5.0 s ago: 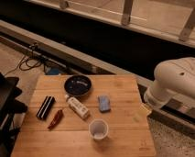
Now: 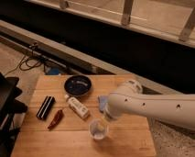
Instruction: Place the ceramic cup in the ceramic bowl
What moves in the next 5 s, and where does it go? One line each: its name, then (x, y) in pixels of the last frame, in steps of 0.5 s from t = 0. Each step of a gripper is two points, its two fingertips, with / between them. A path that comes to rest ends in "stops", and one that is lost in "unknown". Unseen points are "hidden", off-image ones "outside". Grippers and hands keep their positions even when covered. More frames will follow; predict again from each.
translucent white cup: (99, 130) (97, 126) (96, 122) (95, 118) (93, 114) (92, 111) (91, 107) (89, 103) (88, 99) (87, 95) (85, 91)
robot's right gripper: (101, 128)/(114, 108) (100, 127)/(113, 108) (93, 127)/(106, 108) (94, 131)/(108, 114) (100, 131)/(116, 116) (103, 128)/(114, 118) (105, 121)/(110, 116) (107, 110)/(108, 109) (106, 100)/(107, 99) (101, 92)/(102, 91) (92, 85)/(93, 84)

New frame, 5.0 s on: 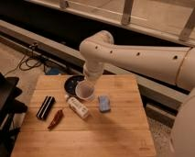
translucent white cup: (85, 91) (84, 89) (83, 88) (82, 86) (81, 85) (80, 83) (79, 81) (78, 80) (77, 78) (76, 76) (75, 75)
robot's right gripper: (92, 85)/(93, 84) (89, 79)/(90, 78) (89, 72)/(90, 71) (83, 70)/(84, 69) (81, 68)/(82, 67) (79, 68)/(80, 67) stops

